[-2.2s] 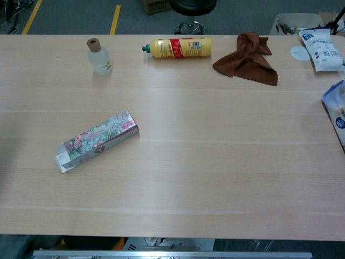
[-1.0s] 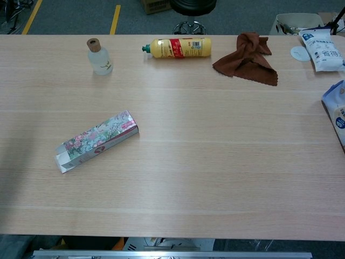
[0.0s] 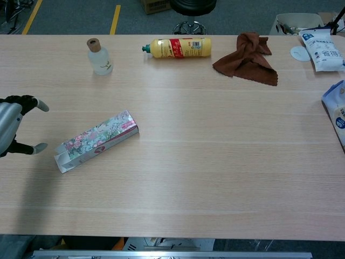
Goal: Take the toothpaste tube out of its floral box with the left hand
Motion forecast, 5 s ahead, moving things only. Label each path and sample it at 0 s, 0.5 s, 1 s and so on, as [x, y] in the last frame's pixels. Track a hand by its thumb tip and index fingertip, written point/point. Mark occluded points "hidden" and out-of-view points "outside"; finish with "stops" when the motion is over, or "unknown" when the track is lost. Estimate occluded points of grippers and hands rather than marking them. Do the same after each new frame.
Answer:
left robot hand: [46, 145]/[48, 110] [86, 144]/[72, 115] [94, 135]/[75, 115] [94, 141]/[76, 119] [95, 145]/[78, 123] [97, 148]/[81, 125] [98, 153]/[81, 129] [93, 155]/[81, 128] [86, 156]/[82, 131] [83, 156]/[83, 132] [84, 153]/[85, 129]

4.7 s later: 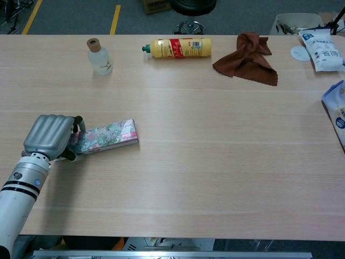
floral toothpaste box: [96, 139] [100, 134] [102, 126] [106, 104] [101, 80] [99, 83] [102, 112] [100, 118] [112, 125] stops
left robot hand: [83, 155]/[84, 132] [85, 151]/[85, 127] [89, 144]/[86, 120] [92, 128]/[87, 103] [88, 111]/[79, 85] [86, 112]/[79, 87] [87, 132]/[84, 107] [90, 135]/[80, 112] [85, 127]/[76, 103] [60, 108]/[59, 83] [25, 101]/[20, 75]

